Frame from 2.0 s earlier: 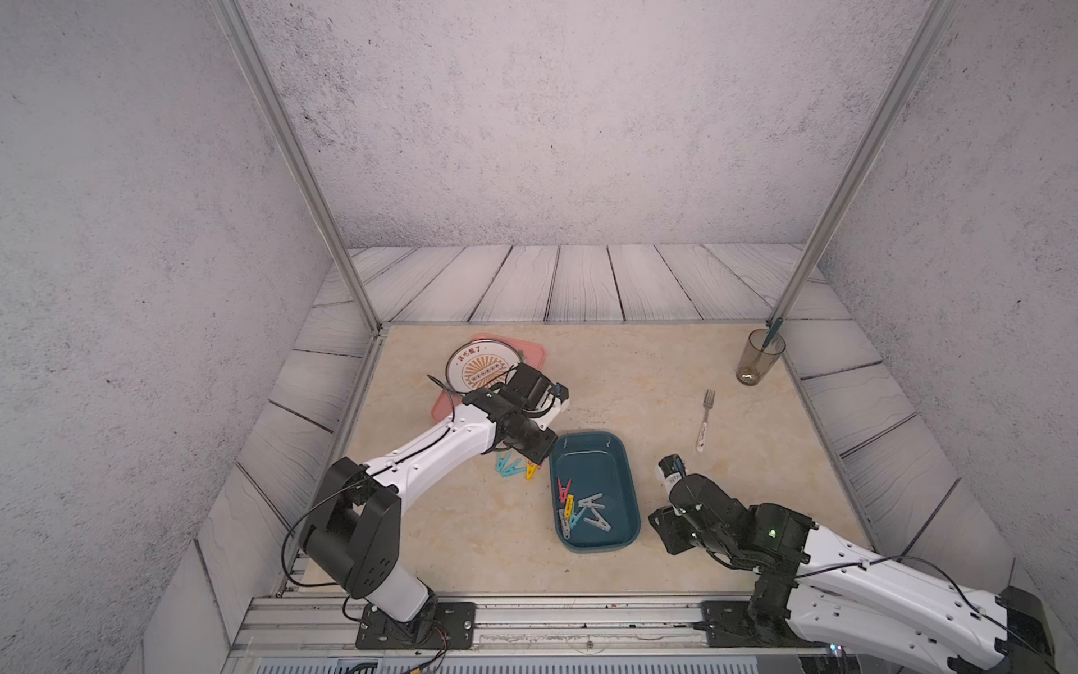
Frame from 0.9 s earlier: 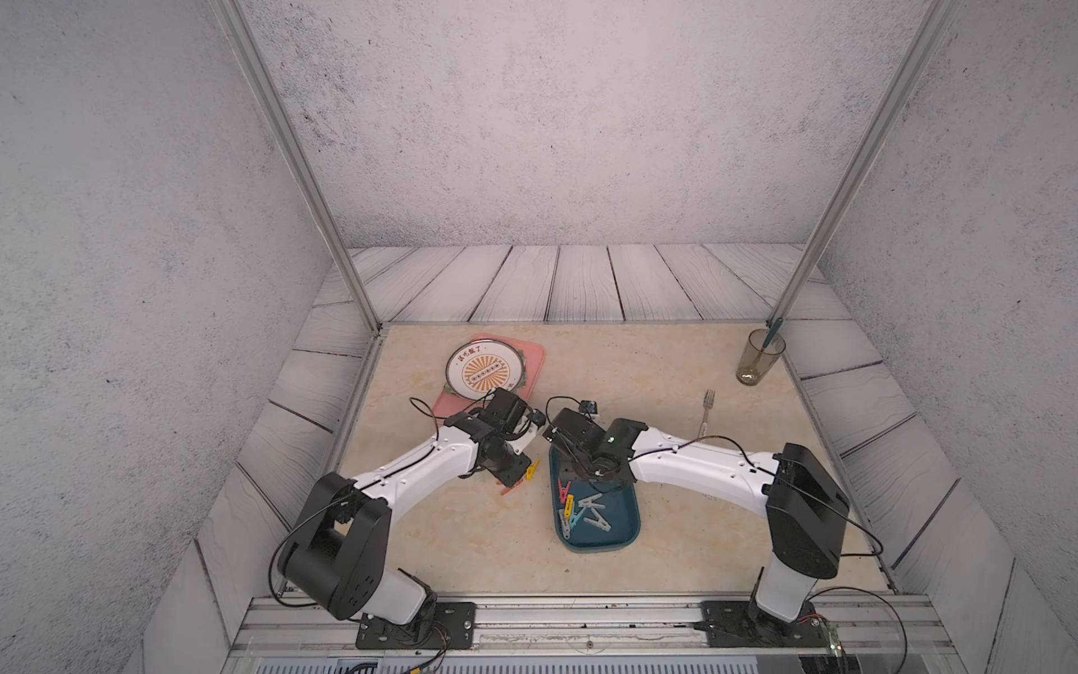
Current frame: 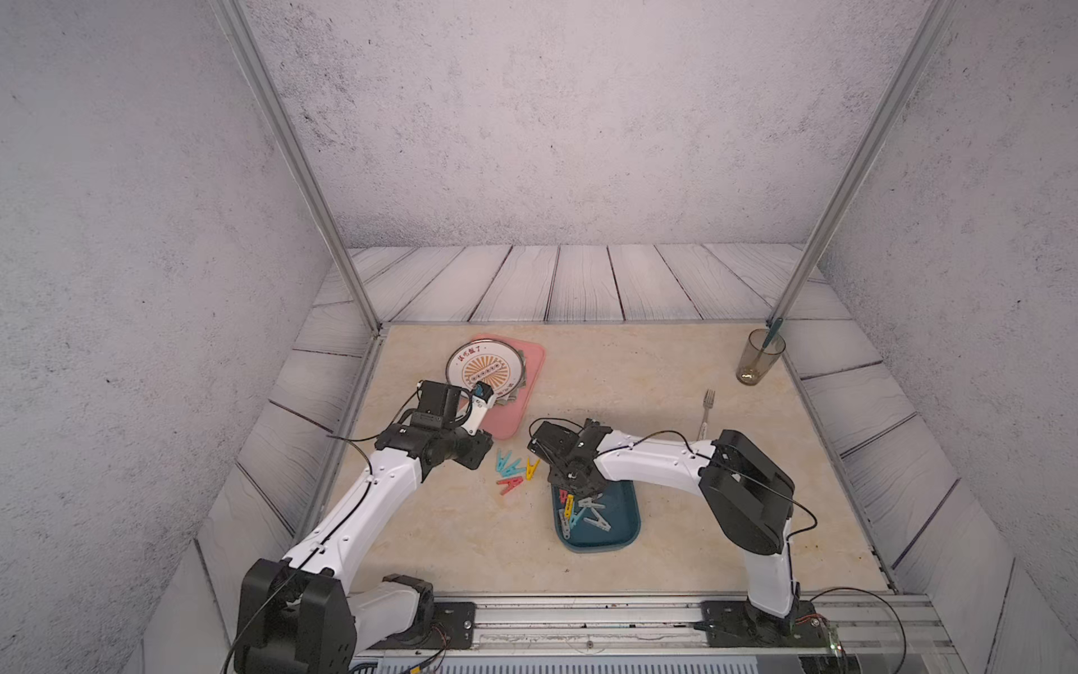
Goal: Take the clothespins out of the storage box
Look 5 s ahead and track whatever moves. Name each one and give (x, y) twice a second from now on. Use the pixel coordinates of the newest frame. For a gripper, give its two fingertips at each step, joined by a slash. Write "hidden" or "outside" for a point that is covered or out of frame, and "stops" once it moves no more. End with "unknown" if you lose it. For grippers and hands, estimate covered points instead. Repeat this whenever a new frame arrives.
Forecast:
red clothespin: (564, 490) (565, 491) (568, 477) hidden (520, 514) stops
robot's left gripper: (475, 437)/(491, 445) (470, 438)/(487, 446) (465, 435)/(482, 443) (440, 431)/(460, 436) (433, 430)/(453, 434) (439, 434)/(459, 438) (446, 437)/(465, 441) stops
robot's right gripper: (566, 478)/(578, 483) (570, 480)/(573, 481) (562, 456)/(563, 456) (509, 482)/(510, 481) (509, 509)/(513, 505) (529, 477)/(545, 470) (599, 477)/(619, 480) (586, 477)/(603, 485) (594, 487)/(611, 495) (588, 488)/(602, 494) (586, 487)/(600, 494)

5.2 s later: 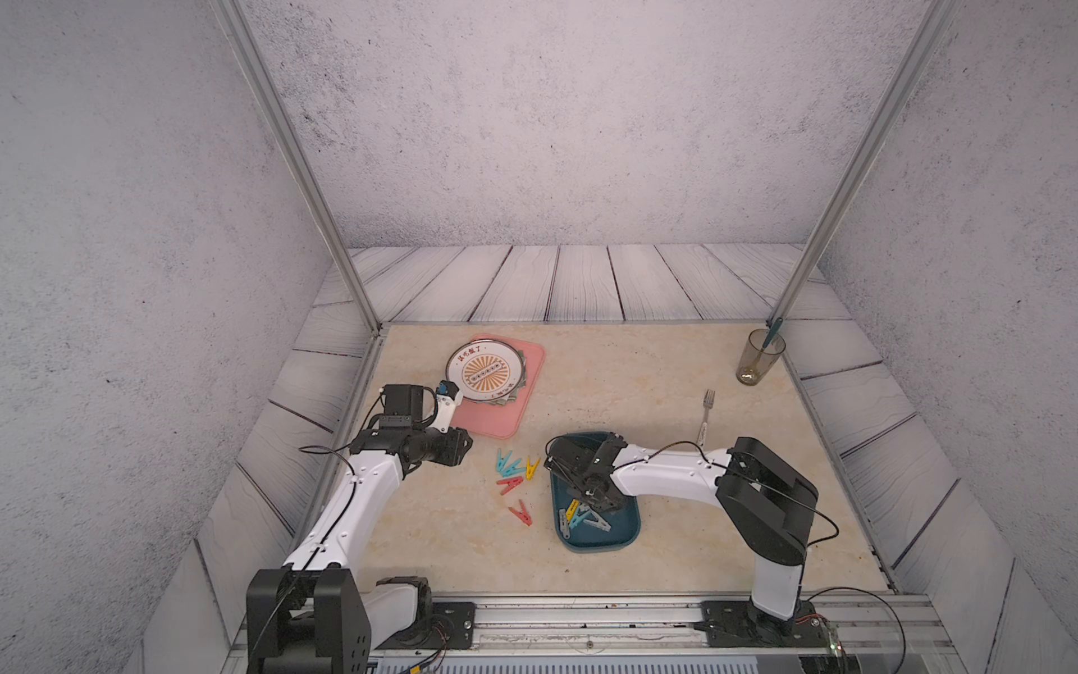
gray clothespin: (595, 504) hidden hidden hidden hidden (510, 544) stops
robot's right gripper: (586, 489)/(600, 496) (595, 483)/(598, 484) (535, 484)/(537, 483) (500, 536)/(502, 533) (496, 540)/(504, 530) (540, 484)/(550, 476) (568, 488)/(583, 489) (565, 501)/(580, 505) (564, 506)/(579, 510) (570, 503)/(578, 505) (569, 478)/(576, 477)

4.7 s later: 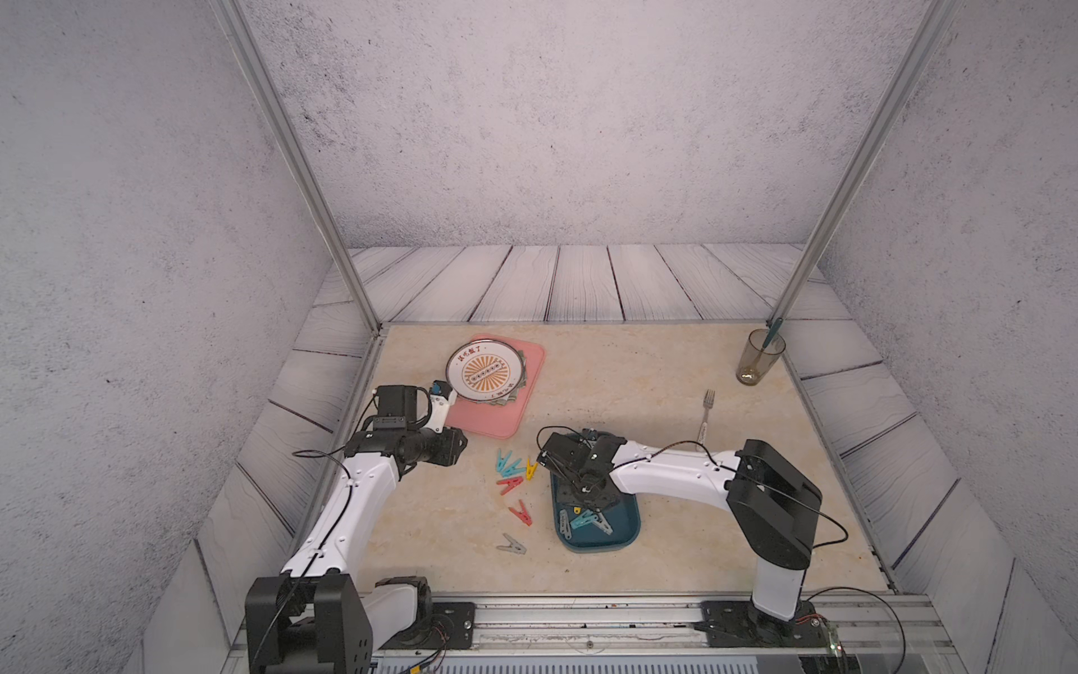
yellow clothespin: (578, 502) hidden hidden hidden hidden (533, 492) stops
robot's right gripper: (575, 495)/(582, 496) (549, 490)/(555, 487) (517, 495)/(522, 491) (526, 496)/(534, 492) (527, 497)/(540, 491) (562, 477)/(578, 474) (584, 498)/(601, 496) (585, 511)/(605, 507) (584, 521)/(605, 516) (582, 527)/(602, 520) (576, 504)/(596, 499)

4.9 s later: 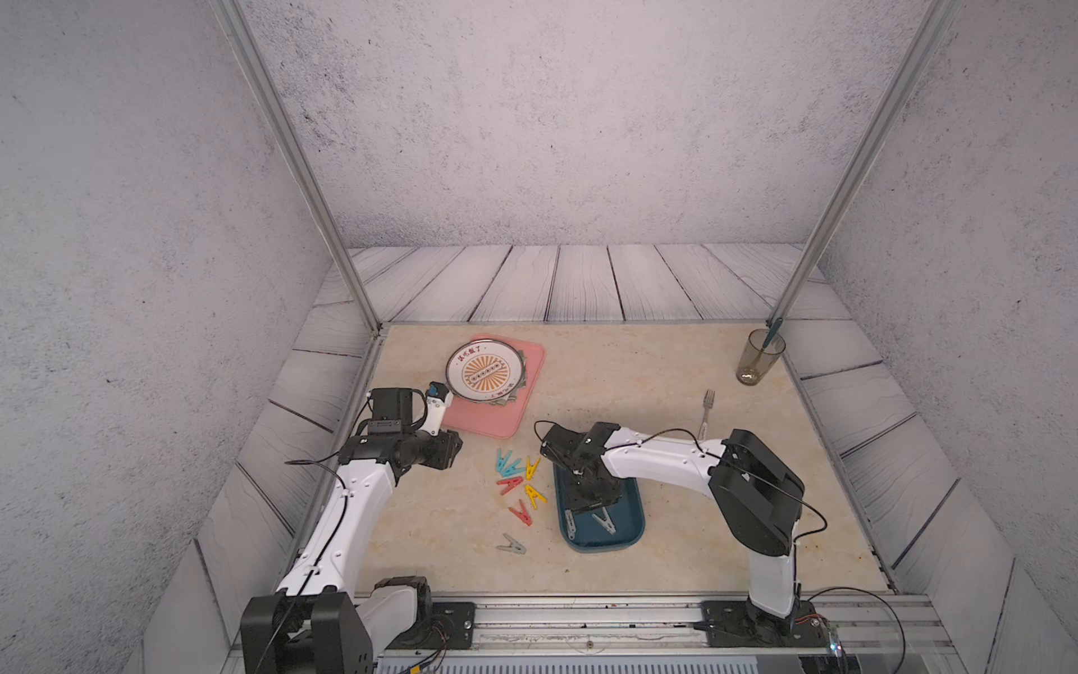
robot's right gripper: (579, 508)/(599, 502) (562, 495)/(586, 491) (566, 487)/(590, 490) (577, 486)/(586, 487) (576, 478)/(582, 478) (528, 527)/(533, 523) (534, 555)/(541, 549) (552, 509)/(567, 502) (598, 496)/(614, 492) (599, 516)/(612, 511) (604, 512)/(605, 512)

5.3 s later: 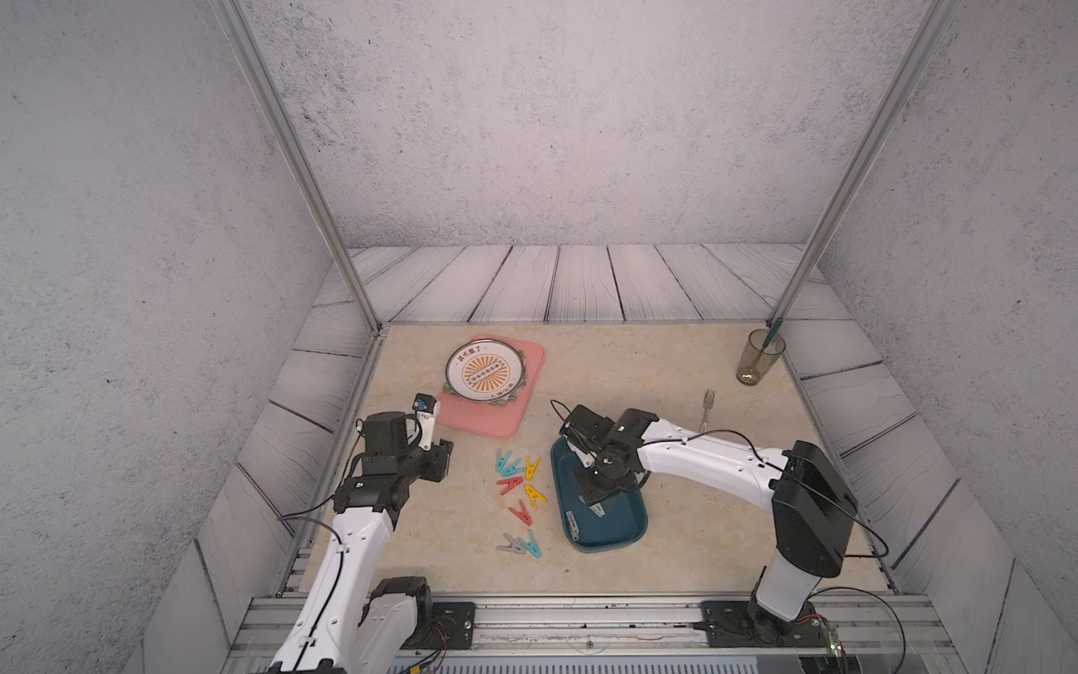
gray clothespin: (595, 504) (554, 511) (522, 527) stops
gray clothespin: (573, 526) (573, 526) (573, 526) (573, 526) (573, 526) (573, 526) (574, 523) (574, 511) (548, 505) (513, 503) (499, 511)
robot's left gripper: (425, 441)/(451, 446) (419, 437)/(448, 442) (412, 436)/(443, 441) (410, 438)/(442, 442) (412, 439)/(443, 444) (412, 439)/(443, 444) (412, 439)/(443, 445) (412, 439)/(443, 445) (412, 439)/(443, 444) (408, 438)/(440, 443) (403, 436)/(436, 440)
robot's right gripper: (590, 496)/(591, 495) (522, 499)/(523, 498) (516, 520)/(518, 517) (520, 514)/(528, 505) (563, 482)/(573, 475) (570, 529)/(586, 519) (575, 530)/(586, 524) (580, 515)/(581, 514) (561, 485)/(562, 485) (518, 503)/(518, 503) (499, 513)/(500, 511)

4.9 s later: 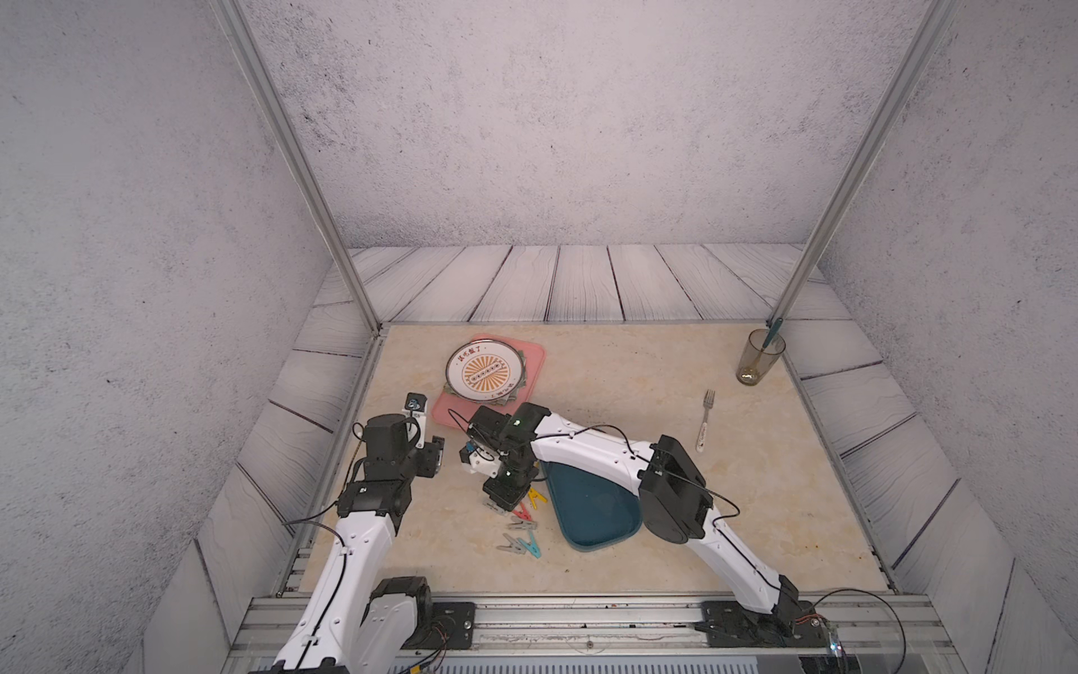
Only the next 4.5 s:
robot's left gripper: (403, 436)/(436, 440) (403, 435)/(436, 439) (396, 434)/(443, 440) (401, 437)/(447, 442) (409, 435)/(454, 440) (410, 435)/(455, 441) (410, 433)/(454, 437) (411, 425)/(454, 426) (419, 417)/(460, 418) (424, 413)/(465, 417)
robot's right gripper: (500, 510)/(501, 509) (496, 513)/(505, 503) (569, 413)/(587, 407) (642, 402)/(673, 400) (676, 395)/(718, 397) (690, 399)/(733, 404) (699, 426)/(741, 430) (706, 419)/(748, 422) (707, 410)/(748, 414) (705, 409)/(746, 412)

